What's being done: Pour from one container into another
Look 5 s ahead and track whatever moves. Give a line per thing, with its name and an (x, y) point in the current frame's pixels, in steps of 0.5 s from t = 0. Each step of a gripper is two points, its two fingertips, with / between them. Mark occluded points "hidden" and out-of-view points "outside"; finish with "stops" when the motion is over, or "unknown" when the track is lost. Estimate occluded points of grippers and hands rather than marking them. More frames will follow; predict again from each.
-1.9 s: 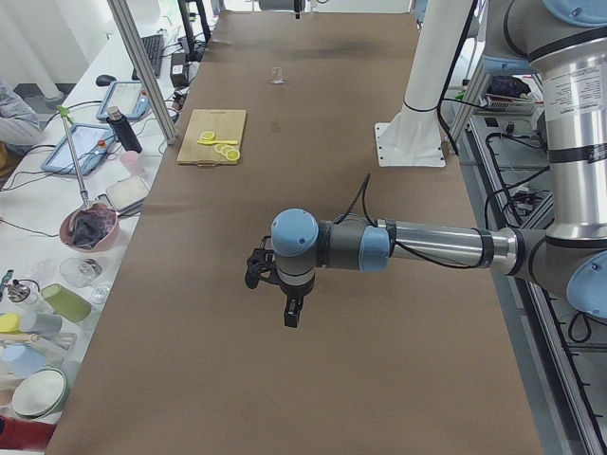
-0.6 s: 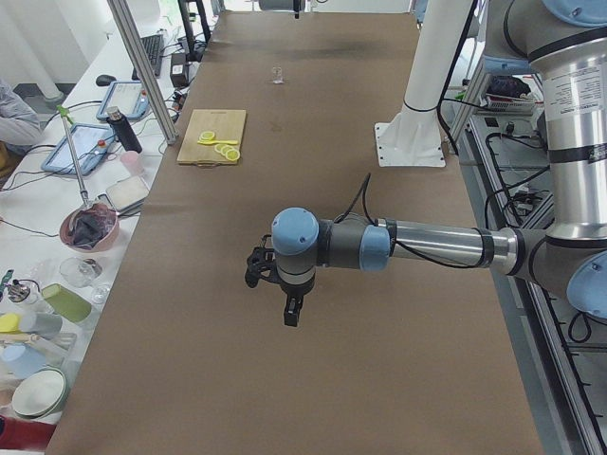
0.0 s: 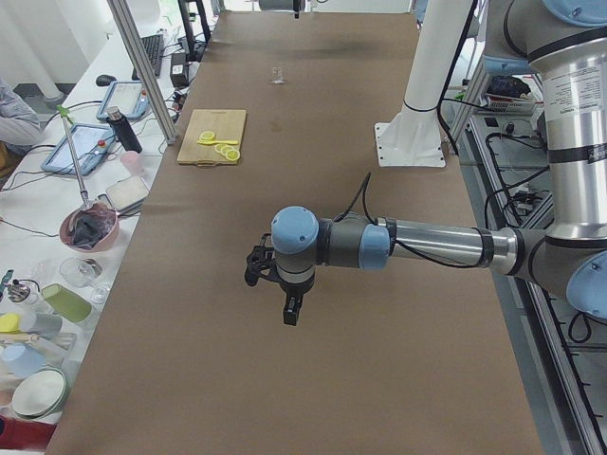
robot's left gripper: (294, 319)/(302, 285) (293, 317)/(301, 284) (293, 317)/(301, 284) (293, 316)/(301, 283) (292, 314)/(301, 282) (292, 314)/(301, 281) (292, 314)/(301, 281) (288, 307)/(298, 275) (284, 295)/(295, 263) (284, 287)/(295, 256) (288, 276)/(299, 246)
robot's right gripper: (298, 23)/(300, 15) (298, 22)/(300, 15) (298, 22)/(300, 15) (298, 22)/(300, 15) (297, 22)/(299, 15) (297, 22)/(299, 15) (297, 22)/(299, 15) (294, 23)/(295, 15) (280, 21)/(280, 14) (272, 26)/(270, 19) (275, 38)/(269, 33)

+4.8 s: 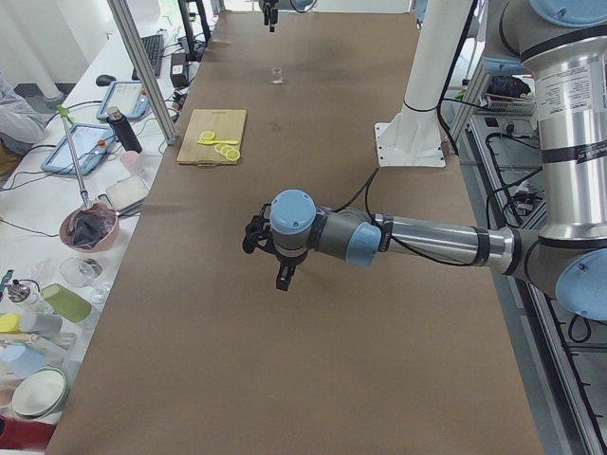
robot's left gripper: (286, 282)/(296, 252) (295, 266)/(306, 237) (278, 263)/(294, 238) (275, 268)/(294, 246) (278, 279)/(299, 260) (284, 287)/(301, 264) (282, 285)/(298, 261) (283, 279)/(299, 256) (285, 267)/(298, 242) (293, 258)/(304, 237) (298, 259)/(308, 239)
robot's right gripper: (273, 36)/(268, 30) (277, 35)/(270, 32) (283, 36)/(272, 34) (289, 47)/(277, 45) (293, 51)/(279, 50) (296, 57)/(280, 55) (299, 65)/(283, 62) (298, 66)/(281, 63) (290, 68)/(273, 64) (286, 71)/(270, 68) (285, 75)/(269, 72)

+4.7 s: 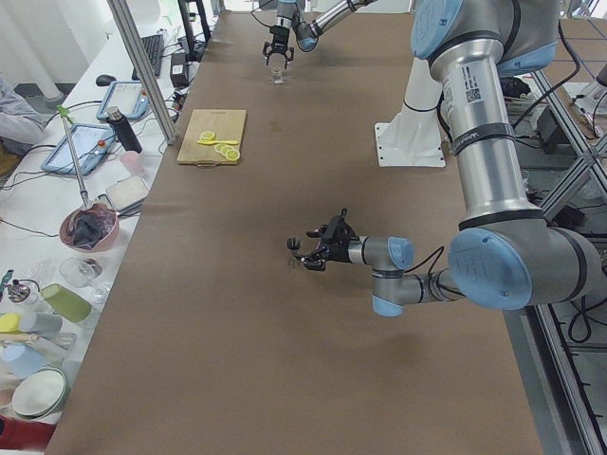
robot's left gripper: (296, 256)/(307, 235) (299, 261)/(308, 241) (303, 263)/(311, 243) (298, 272)/(303, 253) (297, 269)/(299, 252) (295, 268)/(297, 252) (292, 265)/(294, 250) (289, 265)/(289, 252) (288, 262)/(288, 250) (288, 261)/(288, 252) (287, 260)/(287, 255)
robot's right gripper: (286, 73)/(270, 69) (285, 76)/(269, 73) (286, 79)/(270, 76) (288, 81)/(271, 78) (288, 80)/(272, 78) (288, 81)/(273, 79) (287, 81)/(273, 80) (287, 83)/(273, 81) (286, 83)/(274, 82) (283, 81)/(274, 80) (281, 74)/(272, 72)

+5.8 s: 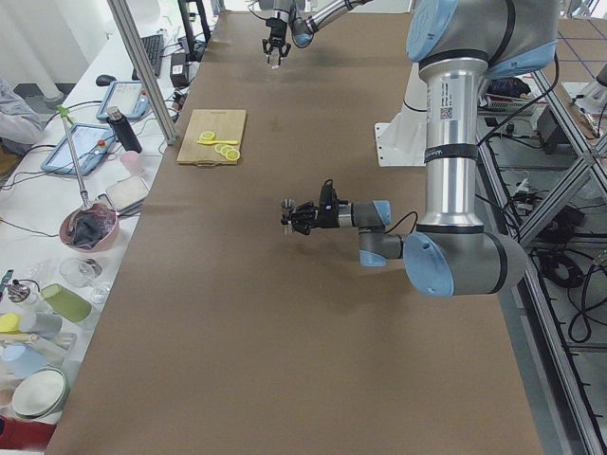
steel jigger: (287, 216) (264, 193) (241, 169) (223, 148) (225, 131) (227, 115) (237, 109) (249, 107) (261, 105) (270, 104) (278, 103)
small clear glass cup: (274, 60) (265, 49) (256, 38) (251, 31) (260, 33) (269, 35) (271, 37) (271, 39) (271, 41) (274, 45) (277, 49)
robot's left gripper: (281, 221)/(283, 217) (267, 191)/(268, 188) (239, 166)/(241, 164) (216, 152)/(219, 150) (214, 131)/(216, 129) (220, 120)/(223, 119) (235, 109)/(238, 107) (250, 108)/(253, 106) (258, 109)/(261, 108) (269, 106)/(273, 104) (279, 103)/(282, 102)
robot's right gripper: (280, 69)/(271, 68) (274, 64)/(264, 62) (260, 46)/(250, 44) (254, 41)/(243, 39) (265, 41)/(254, 39) (277, 47)/(265, 45) (277, 49)/(266, 47) (277, 51)/(266, 49) (277, 53)/(265, 51) (278, 54)/(266, 52) (281, 56)/(269, 55)

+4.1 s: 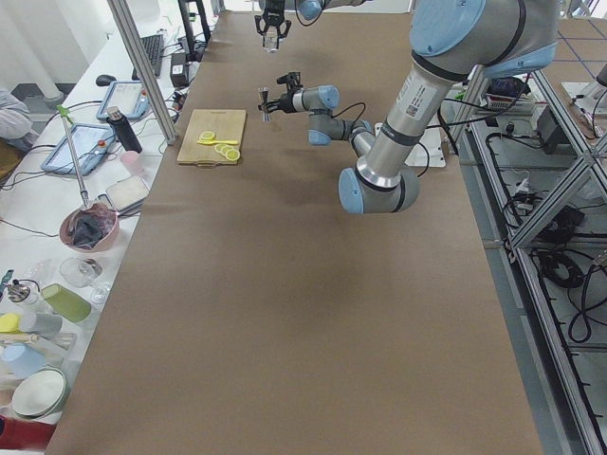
steel jigger: (265, 104) (272, 104) (280, 103) (286, 102) stops
small clear glass cup: (271, 42) (274, 46) (277, 51) (280, 55) (282, 60) (284, 65) stops
robot's left gripper: (260, 108)/(263, 107) (272, 104)/(275, 103) (280, 104)/(283, 102) (282, 108)/(285, 107) (284, 104)/(287, 103) (287, 104)/(290, 102) (288, 110)/(292, 108) (287, 107)/(290, 105) stops
robot's right gripper: (277, 53)/(266, 52) (278, 54)/(267, 52) (282, 58)/(271, 56) (288, 67)/(276, 65) (289, 72)/(277, 71) (290, 76)/(279, 76) stops

